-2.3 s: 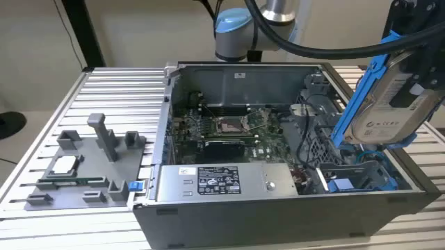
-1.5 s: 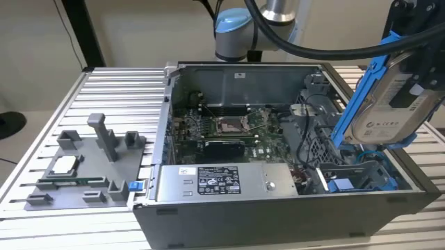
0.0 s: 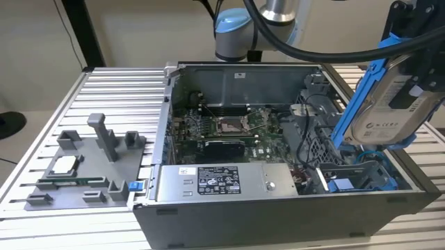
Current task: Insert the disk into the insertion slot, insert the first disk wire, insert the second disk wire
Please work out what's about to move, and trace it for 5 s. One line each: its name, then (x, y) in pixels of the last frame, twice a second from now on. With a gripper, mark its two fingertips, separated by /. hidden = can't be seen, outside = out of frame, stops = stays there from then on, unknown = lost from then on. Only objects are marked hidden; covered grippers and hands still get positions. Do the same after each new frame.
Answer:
hard disk in blue caddy: (389, 98) (389, 101) (389, 104) (389, 107) (387, 109) (386, 111) (385, 113) (383, 116) (381, 120) (378, 125) (376, 129)
gripper: (391, 100)/(391, 100) (392, 103)/(392, 103) (391, 106)/(391, 106) (391, 108)/(391, 108) (391, 108)/(391, 108) (390, 110)/(390, 110) (388, 112)/(388, 112) (385, 116)/(385, 116) (383, 121)/(383, 121) (380, 126)/(380, 126) (378, 130)/(378, 130)

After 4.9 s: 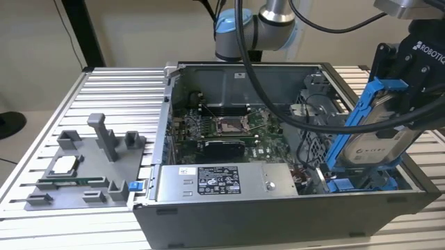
hard disk in blue caddy: (376, 128) (374, 133) (372, 137) (369, 142) (366, 145) (364, 148) (362, 151) (359, 156) (358, 157) (357, 159) (357, 162)
gripper: (378, 129)/(378, 129) (376, 133)/(376, 133) (374, 136)/(374, 136) (371, 140)/(371, 140) (369, 143)/(369, 143) (366, 146)/(366, 146) (364, 150)/(364, 150) (362, 153)/(362, 153) (361, 153)/(361, 153) (361, 153)/(361, 153) (352, 129)/(382, 171)

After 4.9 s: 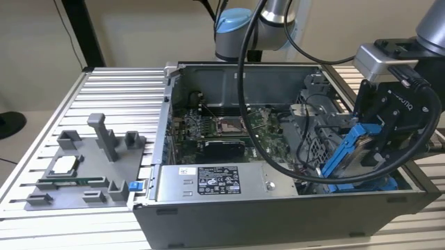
hard disk in blue caddy: (357, 162) (357, 163) (357, 163) (357, 162) (356, 161) (355, 160) (354, 159) (351, 164) (343, 183) (339, 190) (339, 190)
gripper: (352, 129)/(382, 171) (352, 129)/(382, 171) (352, 129)/(382, 171) (361, 153)/(361, 153) (361, 153)/(361, 153) (361, 152)/(361, 152) (359, 151)/(359, 151) (358, 152)/(358, 152) (349, 128)/(377, 170) (351, 126)/(379, 168) (354, 120)/(384, 163)

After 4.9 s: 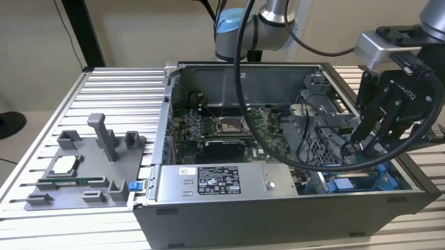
gripper: (353, 121)/(383, 164) (355, 118)/(385, 161) (355, 118)/(386, 161) (355, 118)/(385, 160) (355, 114)/(386, 157) (352, 111)/(383, 152) (345, 106)/(373, 145) (343, 104)/(370, 142) (341, 103)/(367, 141) (339, 106)/(365, 143) (337, 106)/(362, 143)

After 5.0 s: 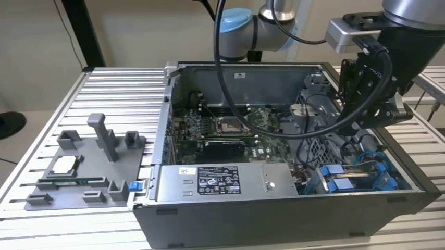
gripper: (337, 106)/(362, 143) (337, 106)/(362, 143) (336, 105)/(362, 142) (337, 105)/(362, 142) (337, 105)/(363, 142) (345, 128)/(345, 128) (345, 128)/(345, 128) (345, 128)/(345, 128) (345, 128)/(345, 128) (351, 129)/(351, 129) (360, 132)/(360, 132)

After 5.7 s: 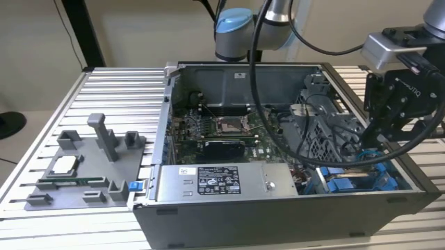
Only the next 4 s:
gripper: (369, 141)/(369, 141) (374, 147)/(374, 147) (375, 148)/(375, 148) (375, 148)/(375, 148) (375, 148)/(375, 148) (375, 149)/(375, 149) (374, 151)/(374, 151) (373, 152)/(373, 152) (371, 152)/(371, 152)

